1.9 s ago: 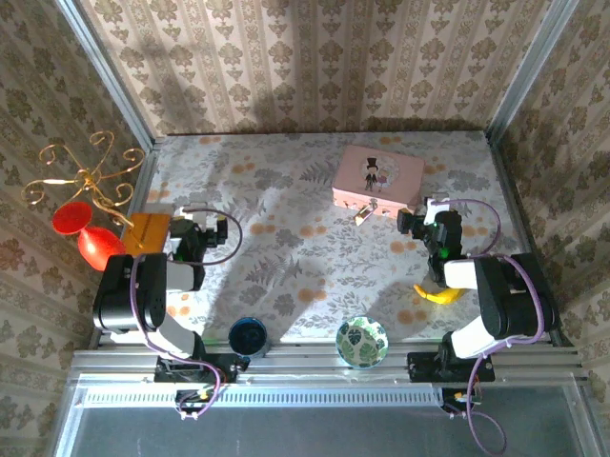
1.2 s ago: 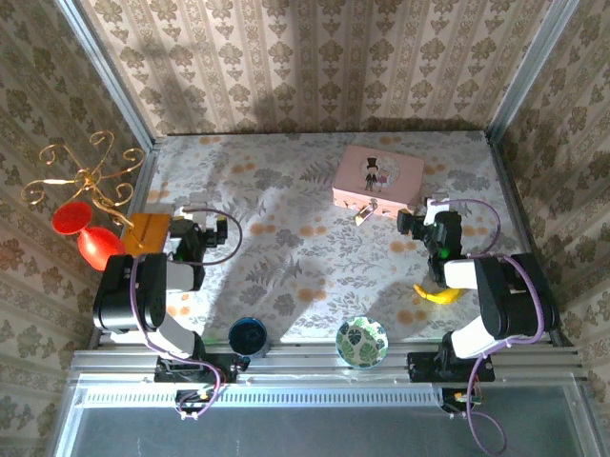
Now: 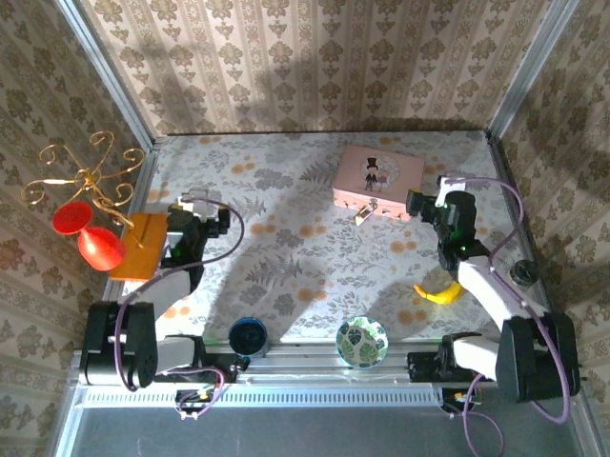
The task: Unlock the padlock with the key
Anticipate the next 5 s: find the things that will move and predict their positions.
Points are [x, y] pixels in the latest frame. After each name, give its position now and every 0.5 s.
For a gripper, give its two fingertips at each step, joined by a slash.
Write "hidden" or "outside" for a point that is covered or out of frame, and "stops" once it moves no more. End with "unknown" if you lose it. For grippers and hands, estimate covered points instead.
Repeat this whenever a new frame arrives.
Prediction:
small silver key: [256, 278] [256, 278] [256, 278] [256, 278] [256, 278] [256, 278] [265, 271] [288, 254] [300, 240] [305, 225] [307, 216]
robot's left gripper: [185, 203]/[220, 204] [209, 220]/[244, 215] [188, 250]/[219, 234] [183, 266]/[210, 245] [185, 269]/[212, 247] [185, 269]/[212, 247] [188, 268]/[215, 247] [211, 245]/[239, 231] [263, 224]/[285, 231] [301, 222]/[312, 237] [312, 215]/[319, 225]
robot's right gripper: [416, 191]/[452, 193] [368, 213]/[399, 208] [286, 249]/[302, 239] [268, 267]/[277, 261] [260, 267]/[267, 262] [263, 264]/[267, 261] [272, 260]/[272, 260] [293, 242]/[294, 242] [315, 219]/[316, 219] [312, 209]/[312, 210] [309, 209]/[309, 210]

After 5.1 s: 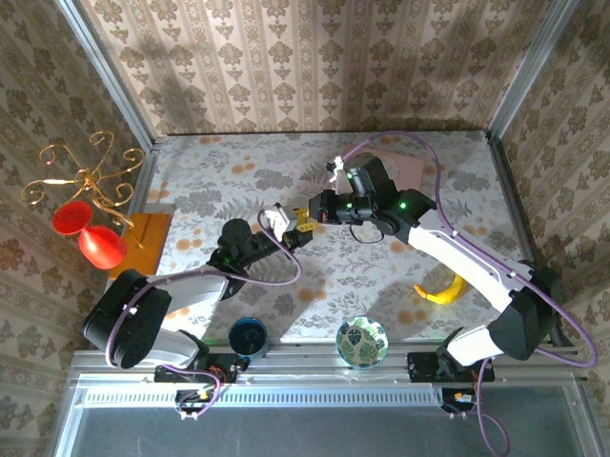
small silver key: [307, 216] [306, 216] [307, 213] [305, 229] [303, 249] [302, 262] [301, 261] [302, 258] [311, 232] [318, 203] [318, 196]
robot's left gripper: [313, 215]/[318, 222] [314, 218]/[314, 218] [313, 221]/[313, 222] [302, 244]/[302, 245] [299, 263]/[299, 264] [302, 267]/[303, 268] [301, 270]/[301, 271] [301, 270]/[301, 271] [285, 228]/[294, 243] [299, 199]/[310, 211] [308, 192]/[313, 198]
robot's right gripper: [308, 209]/[309, 209] [307, 209]/[308, 209] [308, 206]/[315, 206] [323, 215]/[331, 207] [312, 245]/[314, 237] [301, 258]/[302, 252] [301, 257]/[303, 252] [305, 255]/[305, 255] [319, 229]/[319, 229] [325, 200]/[325, 200] [324, 193]/[324, 193]

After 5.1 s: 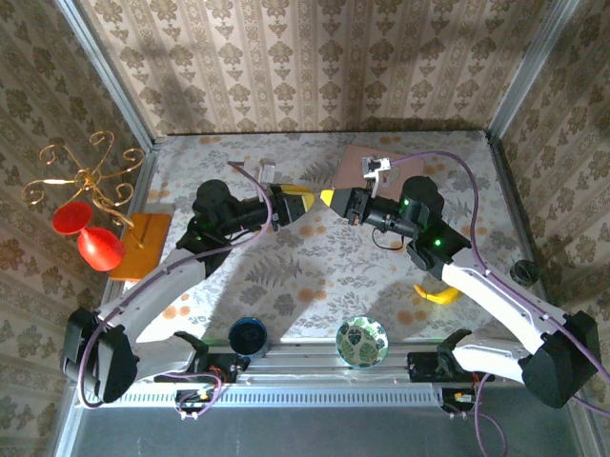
small silver key: [317, 195] [317, 195] [317, 195] [316, 198] [312, 208] [307, 220] [304, 226] stops
robot's left gripper: [310, 192]/[313, 196] [312, 191]/[314, 194] [314, 192]/[315, 193] [312, 194]/[312, 195] [300, 211]/[300, 211] [300, 224]/[300, 225] stops
robot's right gripper: [324, 193]/[324, 193] [324, 193]/[324, 193] [324, 194]/[324, 194] [323, 196]/[327, 196] [330, 211]/[338, 204] [317, 226]/[319, 217] [305, 230]/[306, 222] [304, 231]/[305, 225] stops

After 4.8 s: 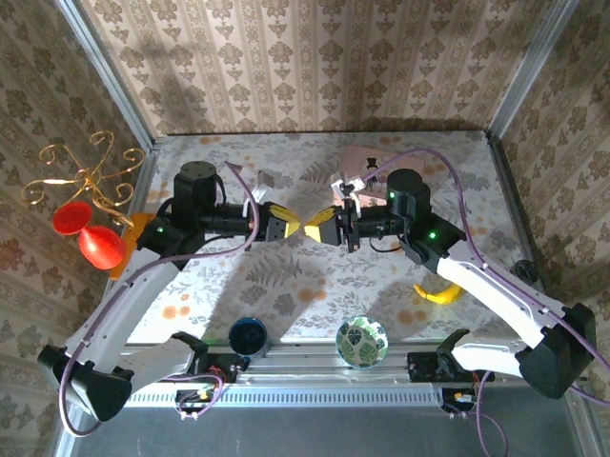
small silver key: [302, 226] [306, 223] [330, 212] [372, 207] hidden hidden hidden hidden hidden [386, 196] [396, 208]
brass padlock: hidden hidden hidden [363, 215] [363, 215] [363, 215] [359, 216] [355, 219] [347, 227] [339, 234] hidden
pink suitcase-shaped box: [378, 181] [378, 181] [378, 181] [378, 181] [378, 181] [377, 181] [369, 180] [358, 182] [341, 189] [324, 196] [318, 199]
robot's left gripper: [299, 224]/[299, 224] [298, 221]/[298, 224] [268, 182]/[291, 199] [291, 186]/[323, 192] [321, 172]/[350, 176] [328, 175]/[355, 177] [334, 179]/[360, 180] [312, 191]/[340, 191] [283, 215]/[313, 211] [270, 216]/[301, 208] [306, 238]/[335, 233]
robot's right gripper: [306, 230]/[306, 228] [306, 228]/[306, 228] [334, 216]/[335, 216] [391, 205]/[391, 205] [436, 215]/[436, 216] [438, 197]/[438, 198] [426, 182]/[426, 182] [399, 181]/[400, 181] [367, 185]/[368, 185] [383, 183]/[383, 183] [403, 202]/[404, 202]

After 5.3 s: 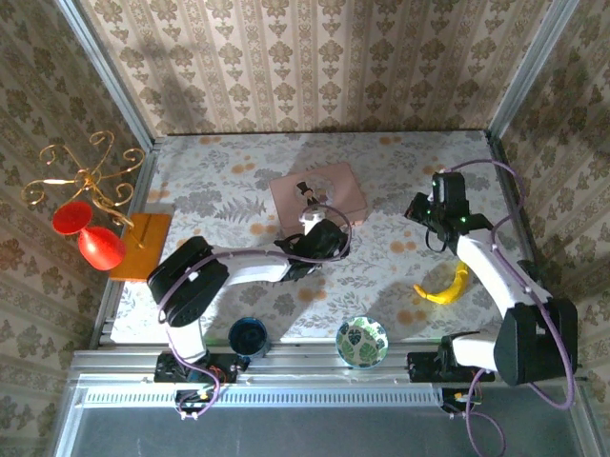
small silver key: [404, 217] [409, 221] [410, 227] [409, 232] [402, 236] [391, 238] [392, 234] stops
robot's left gripper: [319, 244]/[342, 240] [330, 244]/[348, 242] [331, 240]/[344, 238] [333, 235]/[342, 233] [337, 234]/[341, 233] [334, 235]/[347, 232] [326, 229]/[349, 223] [314, 228]/[339, 224] [308, 234]/[328, 231] [313, 235]/[329, 233] [316, 234]/[329, 232]
robot's right gripper: [415, 205]/[415, 205] [421, 205]/[422, 205] [420, 212]/[420, 212] [419, 216]/[420, 216] [409, 227]/[410, 227] [394, 235]/[395, 235] [395, 233]/[396, 233] stops

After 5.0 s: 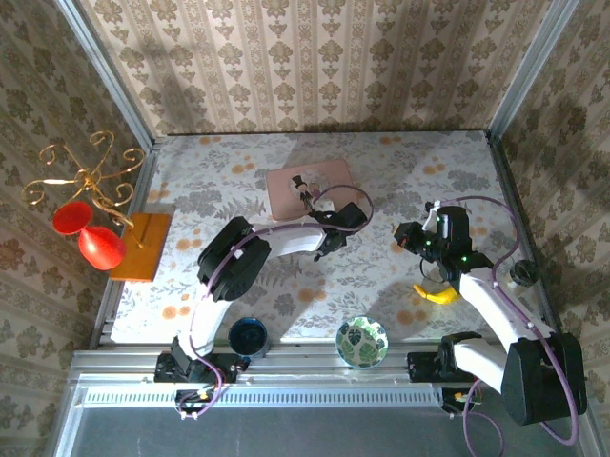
small silver key: [393, 231] [391, 231] [391, 231] [387, 236] [375, 240] [362, 245] [354, 248] [352, 247] [350, 245] stops
robot's left gripper: [316, 234]/[329, 232] [314, 236]/[329, 232] [316, 234]/[328, 230] [319, 233]/[327, 231] [323, 234]/[331, 232] [335, 234]/[342, 230] [339, 232]/[346, 228] stops
robot's right gripper: [396, 230]/[396, 230] [394, 231]/[394, 231] [394, 231]/[394, 232] [390, 237]/[391, 237] [377, 245]/[377, 245] [364, 245]/[364, 245] [357, 248]/[357, 248] [355, 249]/[355, 250] [353, 246]/[354, 246] stops

